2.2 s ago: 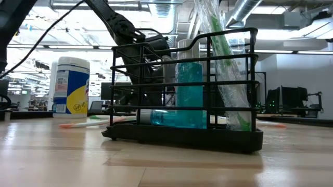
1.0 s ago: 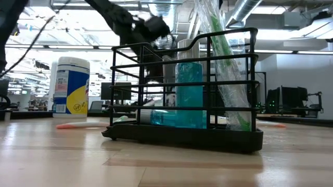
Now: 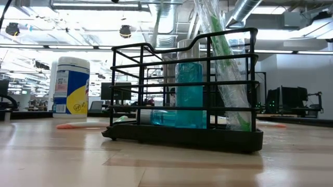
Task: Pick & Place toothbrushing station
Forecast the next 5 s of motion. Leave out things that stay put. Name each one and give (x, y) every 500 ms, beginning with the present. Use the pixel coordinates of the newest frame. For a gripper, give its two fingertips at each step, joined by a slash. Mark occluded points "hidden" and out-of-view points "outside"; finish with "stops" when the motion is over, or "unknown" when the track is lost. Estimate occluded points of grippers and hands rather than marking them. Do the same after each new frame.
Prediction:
green and white toothbrush: (157, 25) (157, 27) (155, 15) (152, 17) (148, 43) (148, 57) (153, 64) (152, 70) (151, 73) stops
robot's left gripper: outside outside outside outside outside (159, 1)/(159, 1) outside outside outside (124, 11)/(127, 4) (133, 54)/(136, 49)

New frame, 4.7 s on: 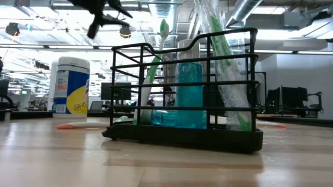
green and white toothbrush: (116, 121) (116, 121) (116, 121) (116, 121) (116, 121) (116, 121) (116, 121) (116, 121) (106, 121) (109, 107) (141, 58)
robot's left gripper: (130, 25)/(133, 18) (135, 71)/(138, 67) (127, 87)/(132, 82) (122, 95)/(129, 90) (123, 102)/(131, 99) (118, 104)/(127, 101) (120, 115)/(130, 112) (123, 121)/(133, 119) (123, 121)/(128, 120) (134, 117)/(135, 117) (157, 55)/(158, 55)

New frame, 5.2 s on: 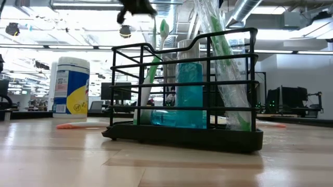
green and white toothbrush: (154, 39) (159, 12) (146, 2) (150, 5) (148, 30) (144, 58) (148, 66) (150, 69) stops
robot's left gripper: (156, 17)/(157, 16) outside outside outside outside (149, 1)/(149, 1) (160, 7)/(161, 5) (158, 23)/(164, 10) (157, 11)/outside (157, 12)/(161, 2) (155, 36)/(159, 30)

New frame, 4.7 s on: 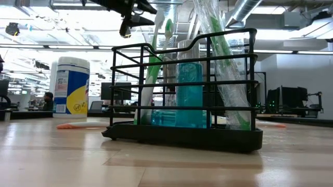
plastic-wrapped orange toothbrush: (237, 121) (237, 121) (237, 121) (237, 121) (237, 121) (237, 121) (237, 121) (237, 121) (237, 121) (238, 114) (221, 68)
robot's left gripper: (156, 22)/(159, 14) (160, 39)/(162, 34) (158, 39)/(159, 34) (157, 41)/(158, 36) (157, 41)/(158, 36) (157, 41)/(158, 36) (156, 42)/(157, 38) (156, 43)/(158, 39) stops
robot's right gripper: outside (188, 20)/(190, 22) (220, 79)/(222, 80) (233, 95)/(232, 97) (240, 105)/(239, 107) (247, 111)/(245, 114) (244, 115)/(240, 116) (241, 116)/(235, 116) (239, 122)/(233, 122) (228, 118)/(227, 118) (182, 33)/(182, 33)

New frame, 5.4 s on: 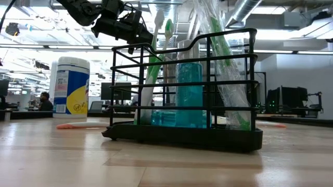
plastic-wrapped orange toothbrush: (204, 23) (228, 8) (233, 3) (223, 4) (219, 10) (229, 18) (237, 23) (232, 25) (226, 29) (231, 31) (236, 33)
robot's left gripper: (157, 44)/(158, 40) (159, 40)/(160, 36) (160, 40)/(160, 36) (162, 38)/(162, 34) (164, 34)/(164, 30) stops

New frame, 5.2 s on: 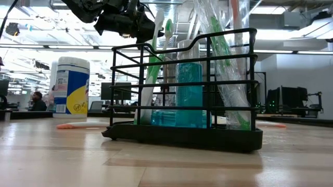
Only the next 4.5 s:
plastic-wrapped orange toothbrush: (238, 34) (234, 43) (230, 53) (230, 57) (230, 59) stops
robot's right gripper: outside outside outside outside outside (205, 35)/(206, 41) (201, 80)/(200, 86) (198, 94)/(198, 99) (204, 107)/(205, 112) (202, 113)/(204, 118)

